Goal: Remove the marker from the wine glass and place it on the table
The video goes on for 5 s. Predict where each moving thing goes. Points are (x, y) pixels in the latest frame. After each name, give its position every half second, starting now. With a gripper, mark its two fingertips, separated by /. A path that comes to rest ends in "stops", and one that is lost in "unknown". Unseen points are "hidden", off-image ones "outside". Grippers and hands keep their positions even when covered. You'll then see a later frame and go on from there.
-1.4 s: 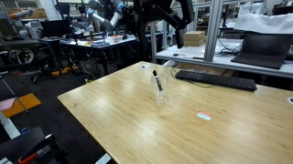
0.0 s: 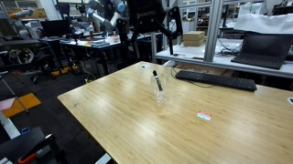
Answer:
black two-finger gripper: (139, 58)/(172, 54) (134, 52)/(162, 48) (135, 51)/(159, 48) (137, 54)/(160, 50) (140, 56)/(160, 52) (144, 62)/(161, 58) (149, 68)/(162, 65) (153, 75)/(163, 72) (153, 77)/(161, 74) (153, 78)/(159, 76) (155, 79)/(159, 77)

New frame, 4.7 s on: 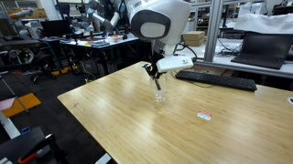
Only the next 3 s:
black and white marker: (157, 82) (158, 82) (160, 72) (162, 83) (166, 97) (169, 111) (168, 117)
black two-finger gripper: (153, 79)/(158, 77) (156, 78)/(159, 77) (158, 70)/(161, 69) (161, 80)/(165, 79) (165, 92)/(169, 93) (169, 105)/(174, 106) (167, 107)/(174, 111)

